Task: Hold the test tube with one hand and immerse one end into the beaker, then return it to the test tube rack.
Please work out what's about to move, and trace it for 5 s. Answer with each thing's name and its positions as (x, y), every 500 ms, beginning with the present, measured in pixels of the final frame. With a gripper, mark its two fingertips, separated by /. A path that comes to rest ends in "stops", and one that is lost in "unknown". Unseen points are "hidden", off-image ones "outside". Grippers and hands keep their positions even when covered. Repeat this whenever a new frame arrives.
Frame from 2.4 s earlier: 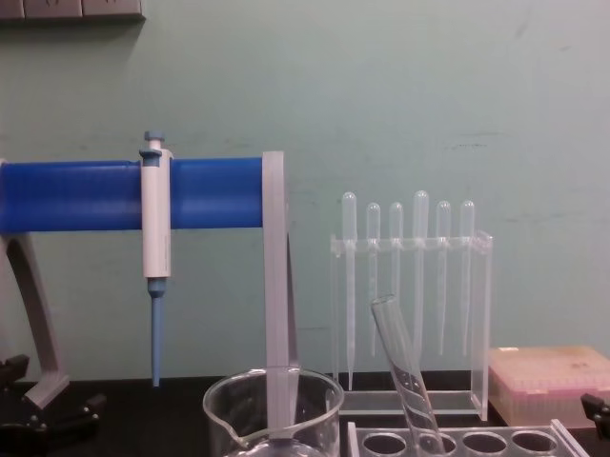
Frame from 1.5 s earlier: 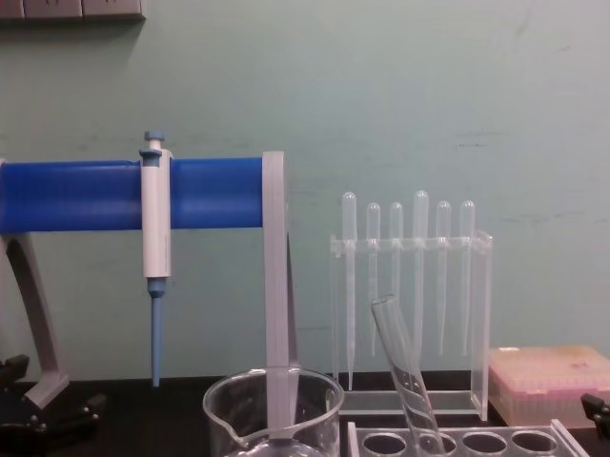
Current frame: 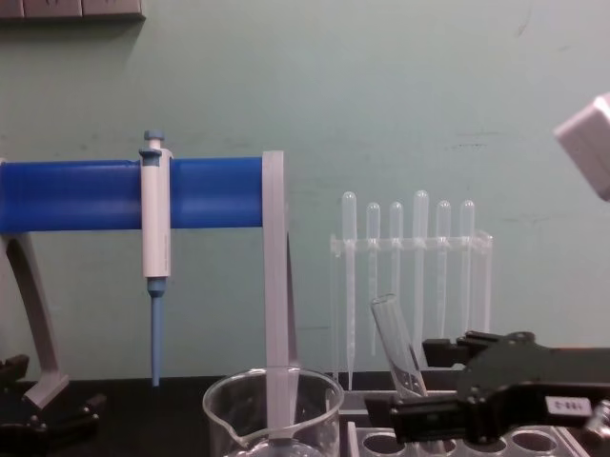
glass test tube: (419, 411) (419, 411) (420, 408) (433, 315) (443, 265) (445, 272) (444, 282) stops
robot's right gripper: (378, 413)/(432, 355) (373, 395)/(409, 357) (389, 383)/(401, 370) (398, 289)/(412, 281) (425, 199)/(439, 194) (421, 232)/(436, 226) stops

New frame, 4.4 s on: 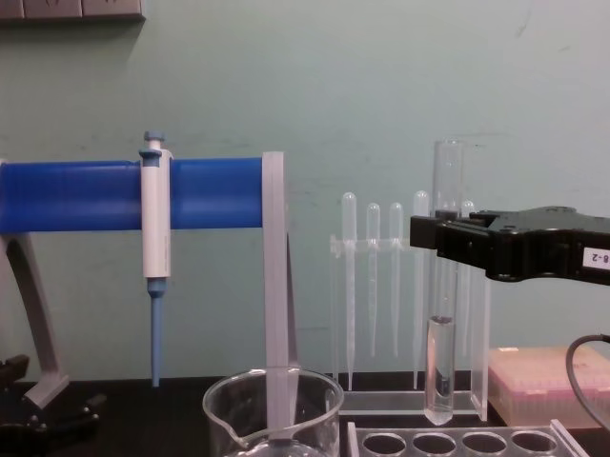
glass test tube: (444, 282) (444, 282) (444, 282) (444, 282) (444, 282) (442, 265) (374, 236) (290, 244) (273, 310) (274, 357) (275, 375)
robot's right gripper: (421, 234)/(435, 228) (421, 234)/(435, 228) (421, 234)/(435, 228) (421, 234)/(435, 228) (421, 234)/(435, 228) (421, 233)/(435, 227) (348, 170)/(363, 164) (256, 194)/(272, 189) (243, 271)/(259, 263) (250, 320)/(265, 310) (248, 341)/(263, 330)

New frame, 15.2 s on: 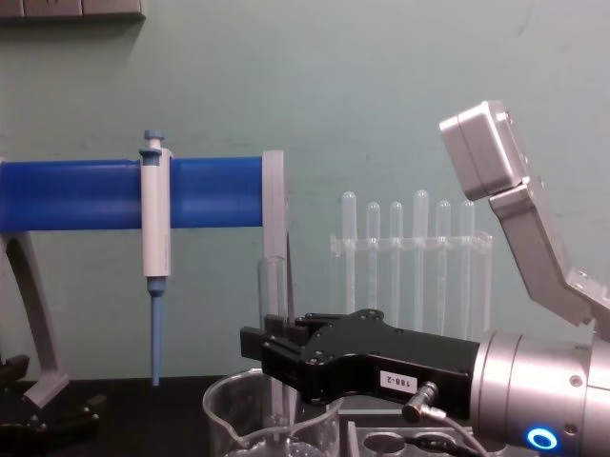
glass test tube: (275, 380) (275, 380) (275, 380) (275, 380) (275, 369) (288, 306) (361, 211) (405, 214) (430, 282) (449, 342) (443, 366)
robot's right gripper: (250, 342)/(266, 331) (251, 342)/(266, 331) (251, 342)/(266, 331) (251, 342)/(266, 331) (251, 342)/(266, 331) (247, 250)/(263, 241) (308, 120)/(323, 115) (420, 187)/(433, 179) (428, 264)/(440, 255) (428, 298)/(440, 288) (429, 335)/(441, 324)

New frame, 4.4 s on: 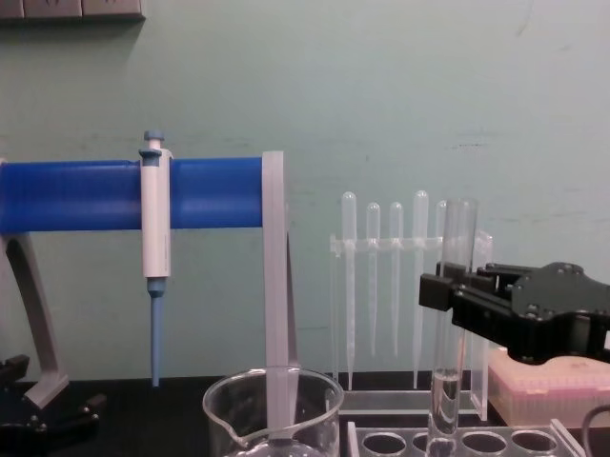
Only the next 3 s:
glass test tube: (450, 337) (444, 361) (438, 385) (432, 409) (428, 415) (425, 420) (425, 420)
robot's right gripper: (429, 292)/(441, 282) (428, 329)/(439, 318) (427, 358)/(438, 346) (414, 401)/(438, 373) (487, 426)/(535, 371) (607, 397)/outside (585, 408)/outside

